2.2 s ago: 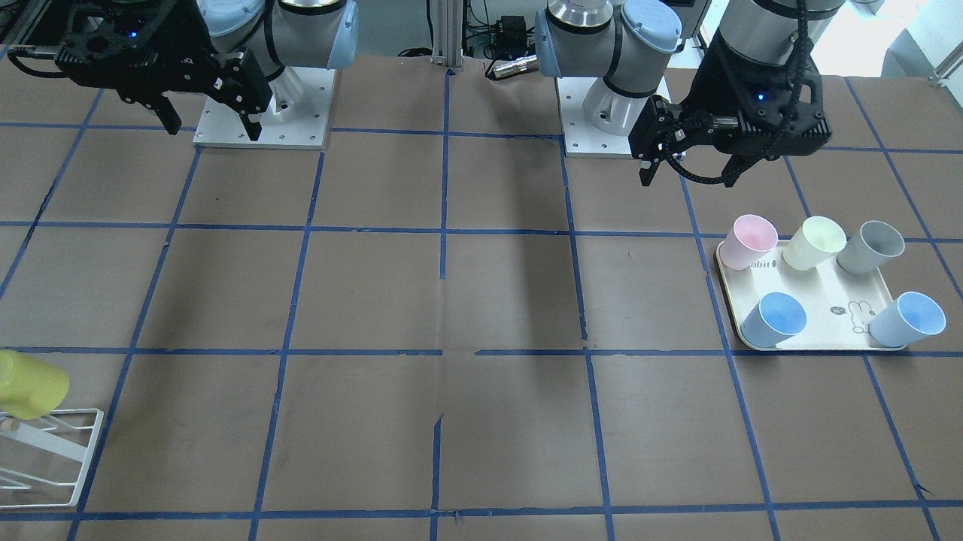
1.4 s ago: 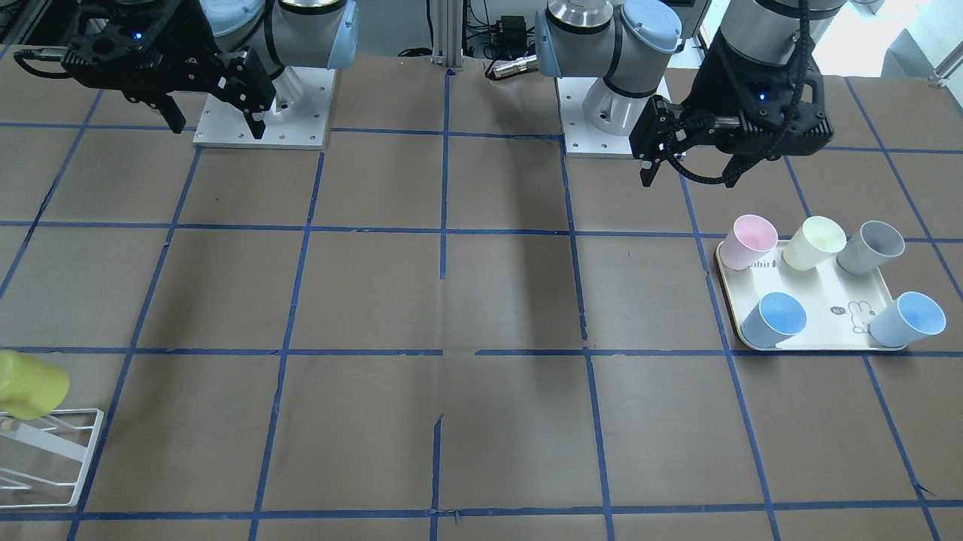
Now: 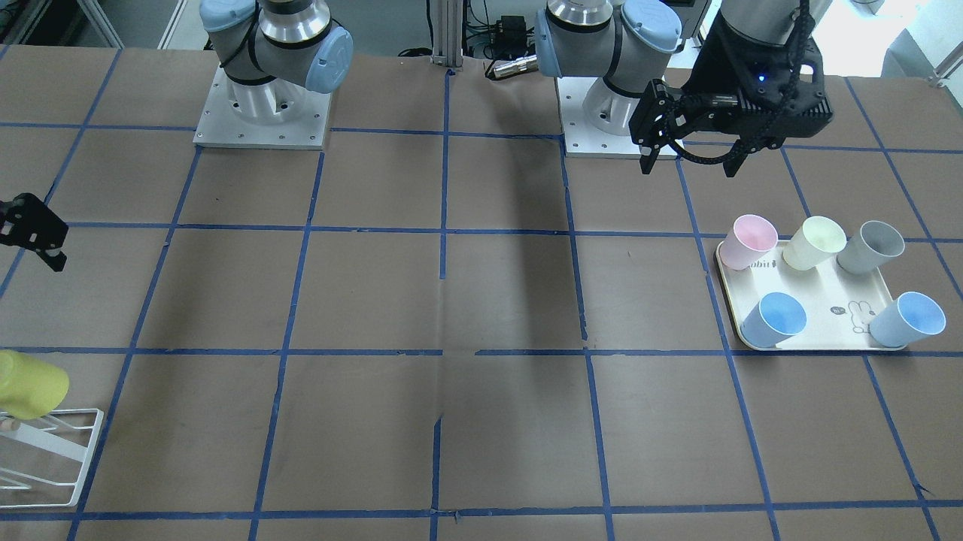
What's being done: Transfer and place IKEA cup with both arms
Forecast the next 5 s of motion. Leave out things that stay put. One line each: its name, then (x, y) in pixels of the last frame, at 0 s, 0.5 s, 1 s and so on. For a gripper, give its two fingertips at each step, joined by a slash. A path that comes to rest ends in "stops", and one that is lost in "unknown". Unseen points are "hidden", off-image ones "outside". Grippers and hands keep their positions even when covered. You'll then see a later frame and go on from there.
yellow cup: (27, 385) (27, 385) (27, 385) (27, 385) (27, 385) (26, 386) (24, 383) (11, 359) (21, 334) (141, 300) (260, 267)
robot's left gripper: (723, 174)/(647, 172) (722, 173)/(646, 171) (718, 174)/(643, 172) (718, 175)/(643, 173) (718, 176)/(643, 173) (718, 176)/(643, 173) (718, 177)/(643, 174) (718, 177)/(644, 175) (718, 178)/(643, 175) (716, 178)/(642, 175) (697, 183)/(631, 170)
robot's right gripper: (57, 263)/outside (34, 312)/outside (36, 345)/outside (41, 361)/outside (48, 368)/outside (43, 370)/outside (36, 370)/outside (2, 362)/outside outside (110, 286)/(48, 299) (266, 263)/(213, 274)

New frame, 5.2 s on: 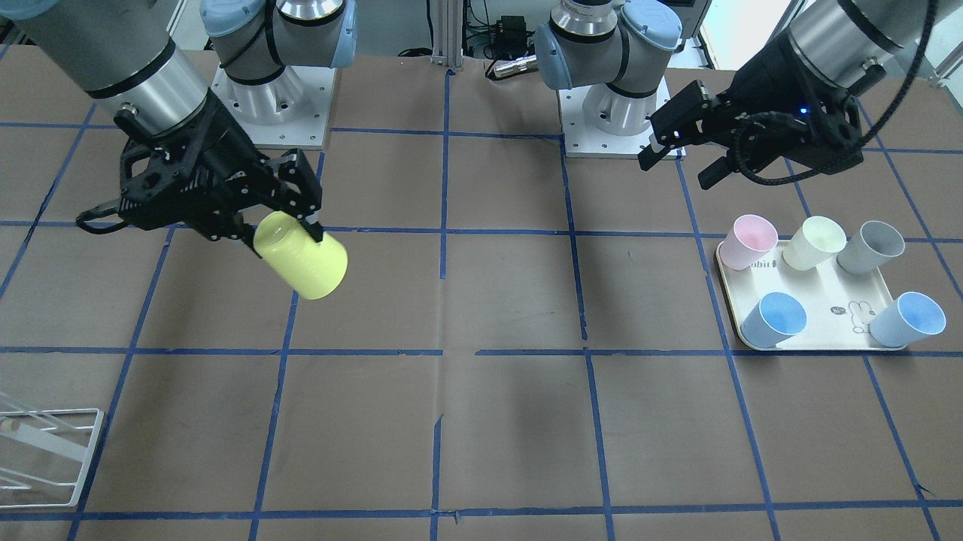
yellow cup: (301, 255) (395, 189) (447, 153) (463, 144) (467, 143) (468, 143) (469, 143) (469, 144) (466, 144) (467, 141) (469, 128)
robot's left gripper: (696, 184)/(640, 167) (659, 208)/(637, 180) (594, 223)/(607, 187) (521, 206)/(537, 167) (497, 190)/(509, 149) (473, 170)/(482, 129) (472, 172)/(478, 140) (470, 164)/(474, 146) (471, 153)/(471, 150) stops
robot's right gripper: (309, 241)/(260, 254) (413, 155)/(380, 181) (442, 128)/(428, 155) (448, 131)/(442, 155) (454, 126)/(447, 151) (461, 126)/(453, 150) (459, 127)/(451, 150) (454, 131)/(447, 153) (453, 132)/(447, 151) (453, 132)/(446, 150) (436, 132)/(431, 154)

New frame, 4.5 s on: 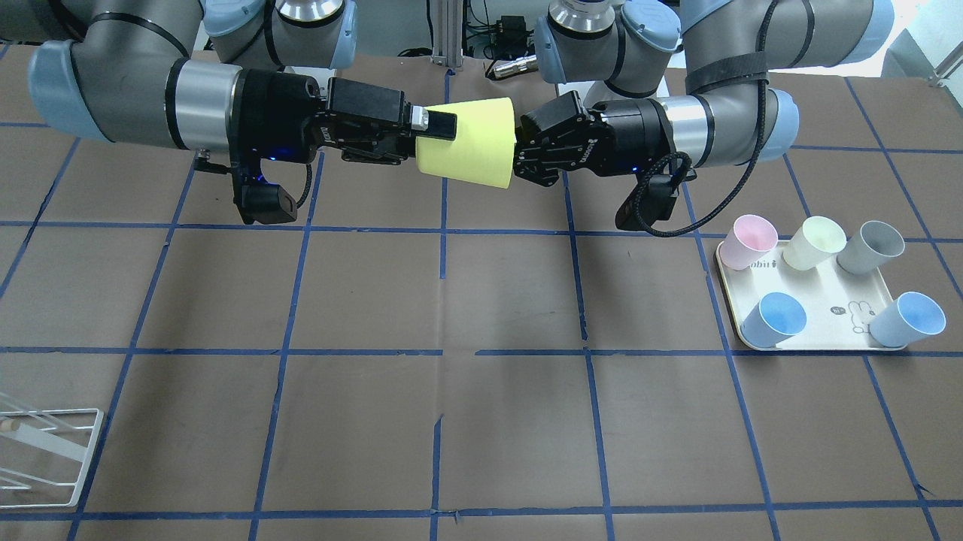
yellow cup: (466, 141) (469, 129) (523, 168) (606, 209) (764, 230) (846, 269) (885, 297) (865, 309) (855, 314) (849, 316) (843, 318)
robot's left gripper: (470, 150)/(471, 147) (470, 149)/(471, 147) (493, 159)/(493, 157) (623, 216)/(622, 216) (787, 228)/(785, 228) (904, 271)/(902, 271) (915, 302)/(913, 302) (887, 315)/(886, 315) (878, 319)/(877, 319) (871, 321)/(870, 321) (870, 323)/(864, 321)
robot's right gripper: (453, 132)/(446, 150) (439, 131)/(433, 153) (311, 181)/(330, 196) (277, 204)/(267, 209) (258, 192)/(214, 181) (246, 181)/(181, 164) (243, 175)/(173, 162) (254, 158)/(184, 150) (261, 151)/(190, 147) stops

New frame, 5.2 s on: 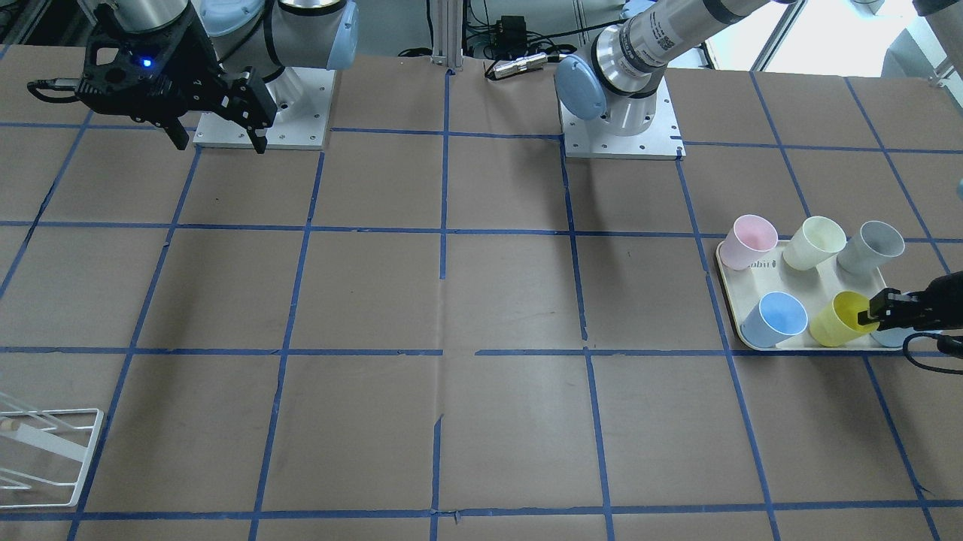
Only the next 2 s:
robot's left gripper: (875, 323)/(863, 319) (897, 315)/(872, 310) (824, 286)/(771, 285) (689, 222)/(614, 223) (714, 180)/(640, 179)

